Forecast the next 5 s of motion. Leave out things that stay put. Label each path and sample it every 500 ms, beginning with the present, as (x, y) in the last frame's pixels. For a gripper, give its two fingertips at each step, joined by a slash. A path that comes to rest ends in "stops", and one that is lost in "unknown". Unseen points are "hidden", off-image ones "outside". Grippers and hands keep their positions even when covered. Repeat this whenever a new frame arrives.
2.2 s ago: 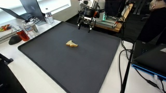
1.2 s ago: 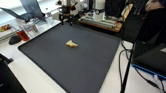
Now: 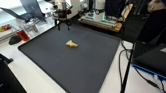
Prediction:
piece of bread: (72, 44) (72, 44) (72, 44) (72, 44) (72, 44) (71, 43) (71, 43) (71, 42) (72, 42) (72, 41) (74, 40)
gripper: (60, 30)/(69, 30) (62, 34)/(72, 33) (66, 38)/(75, 37) (68, 43)/(77, 40) (69, 46)/(76, 43) (72, 46)/(75, 44) (72, 44)/(73, 43) (73, 43)/(73, 43) (72, 43)/(73, 43) (71, 43)/(74, 42) (70, 43)/(77, 40)

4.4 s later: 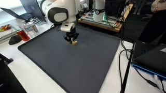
piece of bread: (72, 41) (74, 40) (75, 39) (76, 40) (78, 43) stops
gripper: (71, 43)/(74, 42) (70, 43)/(76, 40) (69, 42)/(77, 39) (69, 42)/(77, 38) (72, 43)/(79, 38) (79, 43)/(84, 37) (84, 42)/(86, 35) (90, 42)/(93, 36) (92, 43)/(96, 37) (92, 47)/(96, 40) (89, 48)/(93, 42)

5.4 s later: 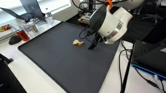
gripper: (89, 48)/(93, 42) (87, 48)/(91, 43) (86, 47)/(89, 42) (85, 45)/(88, 39) (85, 43)/(89, 38) (85, 43)/(88, 38) (84, 43)/(88, 37) (86, 43)/(89, 36) (85, 40)/(88, 35) (83, 36)/(86, 32) (80, 31)/(83, 27)

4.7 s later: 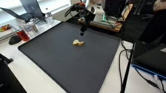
gripper: (82, 35)/(85, 30) (79, 30)/(82, 26) (73, 25)/(78, 23) (70, 24)/(75, 22) (69, 27)/(74, 25) (69, 32)/(74, 29) (68, 34)/(73, 31) (69, 35)/(74, 31) (71, 33)/(77, 30) (75, 30)/(82, 27) (78, 28)/(86, 27)

